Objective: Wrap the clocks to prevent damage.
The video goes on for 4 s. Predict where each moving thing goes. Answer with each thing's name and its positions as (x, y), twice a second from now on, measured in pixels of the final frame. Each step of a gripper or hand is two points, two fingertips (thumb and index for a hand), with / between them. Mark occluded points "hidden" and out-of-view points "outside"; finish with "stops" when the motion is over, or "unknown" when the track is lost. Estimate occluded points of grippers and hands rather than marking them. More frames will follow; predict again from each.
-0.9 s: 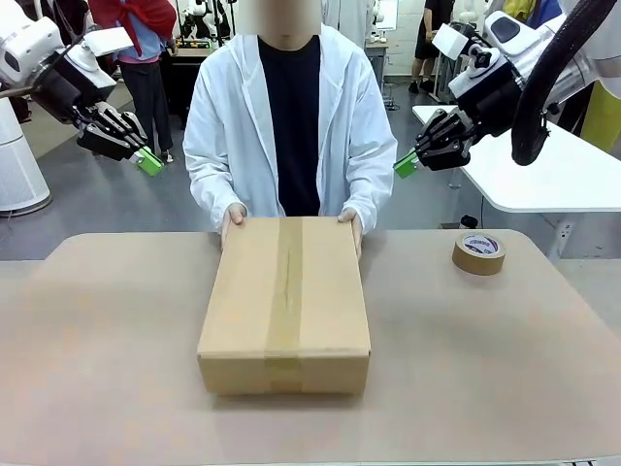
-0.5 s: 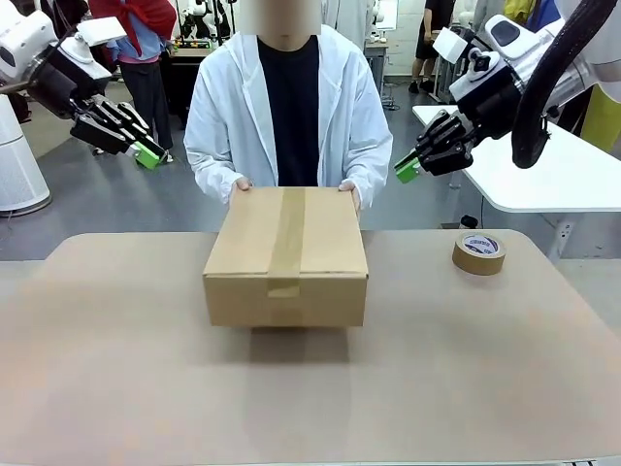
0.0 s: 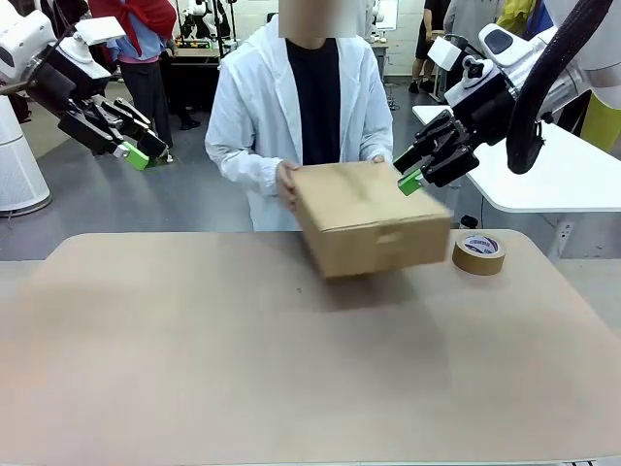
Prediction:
taped cardboard box: (369, 219) (440, 174) (487, 152) (519, 146) (541, 149) (544, 154) stops
hand on the left: (298, 167)/(295, 188) (379, 147)/(388, 163) (442, 140)/(455, 151) (493, 141)/(504, 150) (517, 139)/(533, 148) (517, 150)/(535, 166) stops
hand on the right: (374, 161)/(387, 174) (401, 135)/(416, 138) (427, 124)/(443, 122) (452, 124)/(468, 121) (473, 124)/(487, 118) (476, 138)/(489, 129) stops
robot's left gripper: (146, 166)/(165, 153) (139, 167)/(164, 151) (139, 167)/(164, 151) (122, 144)/(146, 128) (52, 142)/(78, 128) (54, 171)/(76, 158) stops
robot's right gripper: (398, 167)/(403, 191) (400, 166)/(407, 193) (400, 166)/(408, 193) (430, 143)/(441, 160) (515, 141)/(528, 148) (529, 160)/(538, 167) stops

